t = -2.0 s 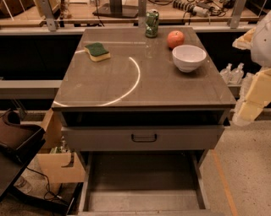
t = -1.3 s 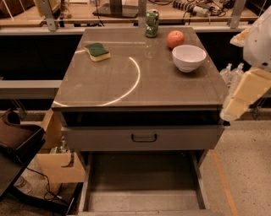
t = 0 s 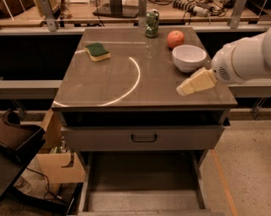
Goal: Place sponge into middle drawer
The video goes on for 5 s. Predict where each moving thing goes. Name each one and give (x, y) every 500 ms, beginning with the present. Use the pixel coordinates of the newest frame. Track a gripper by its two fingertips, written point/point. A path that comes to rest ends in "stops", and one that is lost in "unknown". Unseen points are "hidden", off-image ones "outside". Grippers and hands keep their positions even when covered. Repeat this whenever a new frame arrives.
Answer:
robot gripper: (179, 92)/(224, 46) (162, 88)/(209, 48) (152, 80)/(200, 41) (139, 73)/(183, 36) (118, 60)/(156, 27) (105, 56)/(140, 24) (99, 57)/(133, 26) (94, 58)/(128, 29) (91, 57)/(125, 31) (88, 57)/(121, 33) (84, 59)/(117, 36)

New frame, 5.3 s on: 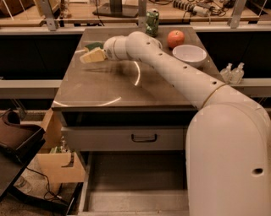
green and yellow sponge: (97, 52) (97, 52) (97, 51) (94, 51) (93, 51) (93, 50) (103, 42) (113, 43) (124, 43) (142, 50) (169, 60)
robot gripper: (82, 60)/(114, 38) (85, 63)/(112, 45) (89, 59)/(106, 48) (89, 59)/(102, 50) (88, 59)/(101, 50) (89, 57)/(101, 49) (99, 49)/(111, 41) (110, 51)/(123, 41) (121, 53)/(135, 41) (141, 62)/(155, 47) (168, 72)/(183, 56)

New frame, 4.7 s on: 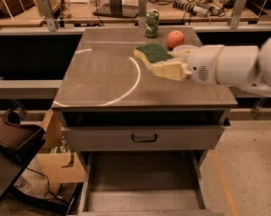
green and yellow sponge: (154, 57) (169, 60) (170, 62) (191, 81) (211, 109) (229, 142) (235, 153) (211, 162) (187, 170) (169, 176) (154, 179)
robot gripper: (153, 69)/(167, 54) (168, 72)/(183, 57) (169, 74)/(184, 58) (191, 94)/(205, 75) (213, 124)/(224, 102) (234, 159)/(242, 135) (241, 171)/(248, 146) (216, 179)/(222, 154) (191, 187)/(196, 163) (174, 191)/(177, 168) (160, 192)/(161, 170)

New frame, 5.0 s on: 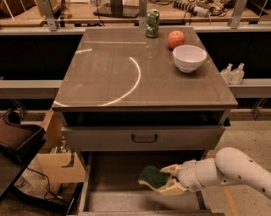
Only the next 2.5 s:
green and yellow sponge: (154, 179) (146, 179) (139, 179) (134, 180) (134, 182) (133, 184)
robot gripper: (160, 192)/(161, 170) (153, 192)/(153, 170) (145, 190)/(145, 170) (140, 190)/(140, 171) (139, 193)/(139, 173) (138, 194)/(139, 174)

